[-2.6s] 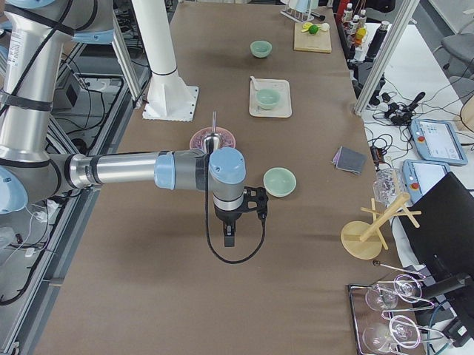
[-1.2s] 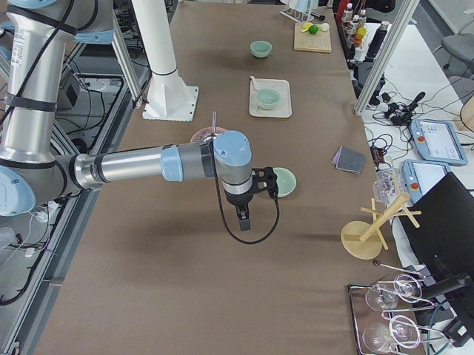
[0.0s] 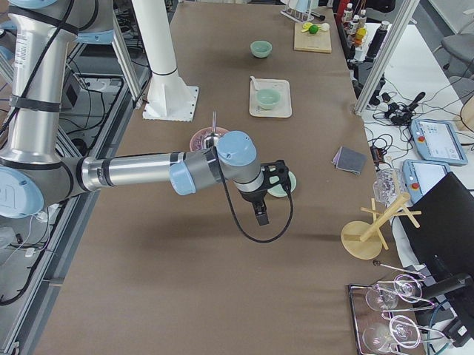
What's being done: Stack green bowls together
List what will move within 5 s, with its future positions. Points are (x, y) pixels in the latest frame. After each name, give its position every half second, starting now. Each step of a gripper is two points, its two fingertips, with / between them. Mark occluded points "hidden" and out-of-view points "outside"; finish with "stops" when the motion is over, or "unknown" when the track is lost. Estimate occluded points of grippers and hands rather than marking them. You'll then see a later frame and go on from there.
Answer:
robot's left gripper: outside (279, 1)/(276, 6) (277, 22)/(275, 28) (269, 30)/(269, 35) (262, 35)/(261, 41) (260, 39)/(259, 43) stops
robot's right gripper: (259, 196)/(265, 221) (275, 176)/(277, 199) (279, 170)/(279, 191) stops

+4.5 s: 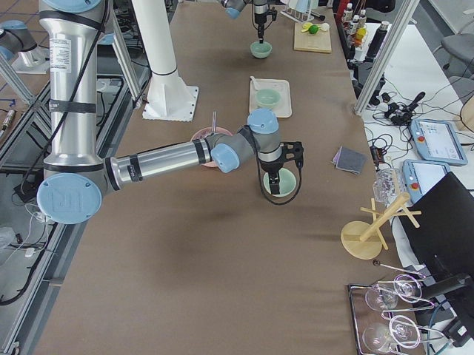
light green bowl: (261, 49) (264, 52) (267, 54) (270, 57) (268, 69) (266, 81) (267, 88) (267, 93) stops
robot's left gripper: (260, 42)/(260, 43) (260, 42)/(260, 42) (264, 42)/(264, 42) (270, 48)/(270, 48) (266, 64)/(266, 65) (264, 75)/(264, 76) (265, 80)/(265, 80) (266, 83)/(266, 84) stops

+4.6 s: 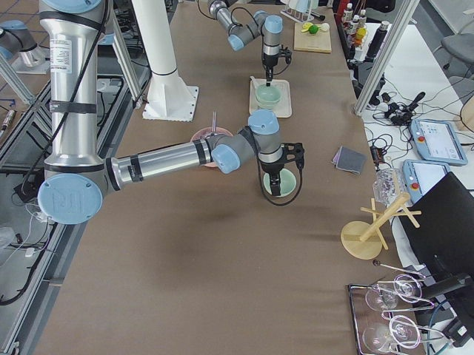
robot's left gripper: (267, 85)/(267, 86) (267, 85)/(267, 86) (267, 86)/(267, 86) (268, 87)/(268, 87) (268, 87)/(268, 88) (268, 85)/(268, 89) (268, 76)/(269, 85) (271, 46)/(268, 55) (274, 13)/(270, 20) outside/(264, 6) outside/(261, 4)
robot's right gripper: (277, 174)/(278, 194) (277, 174)/(278, 194) (277, 174)/(278, 194) (277, 174)/(278, 194) (277, 174)/(278, 194) (277, 174)/(278, 194) (278, 172)/(279, 192) (281, 166)/(280, 186) (282, 161)/(280, 180) (276, 169)/(276, 186) (277, 186)/(278, 203)

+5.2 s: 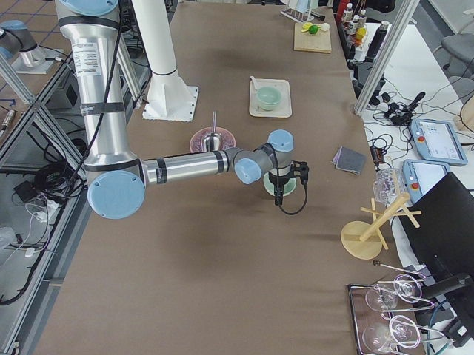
light green bowl: (279, 182) (279, 182) (279, 182) (279, 182) (279, 182) (279, 182) (279, 182) (279, 182) (280, 182) (281, 181) (287, 168)
robot's right gripper: (278, 187)/(278, 204) (279, 190)/(278, 202) (281, 190)/(280, 195) (280, 190)/(280, 195) (280, 191)/(279, 196) (279, 192)/(279, 197) (280, 193)/(279, 198) (280, 194)/(279, 198) (280, 194)/(279, 198) (279, 194)/(279, 197) (284, 186)/(284, 187)

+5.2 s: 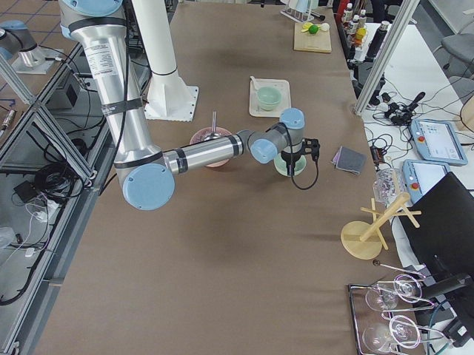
light green bowl: (290, 162) (283, 135) (276, 108) (271, 87) (270, 86) (269, 84) (269, 83) (269, 86) (269, 88) stops
robot's right gripper: (288, 177)/(288, 178) (295, 139)/(296, 140) (284, 113)/(284, 114) (270, 96)/(270, 97) (261, 92)/(261, 93) (264, 91)/(264, 92) (271, 92)/(271, 93) (271, 96)/(271, 97) stops

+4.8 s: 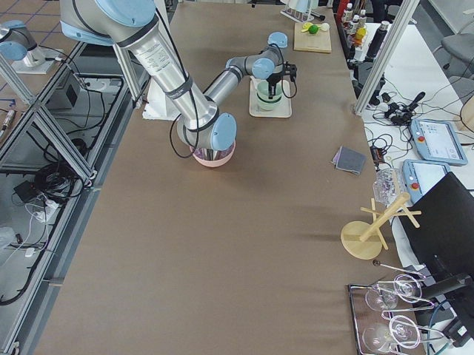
robot's left gripper: outside/(251, 6) outside/(251, 6) outside/(251, 6) outside/(251, 6) outside/(251, 6) outside/(251, 6) outside/(252, 5) outside outside stops
robot's right gripper: (270, 98)/(270, 99) (270, 100)/(270, 100) (269, 101)/(270, 101) (270, 102)/(270, 102) (270, 102)/(271, 102) (274, 92)/(275, 101) (287, 104)/(291, 118) (293, 160)/(302, 175) (272, 224)/(276, 246) (260, 234)/(261, 259) (250, 226)/(250, 251)

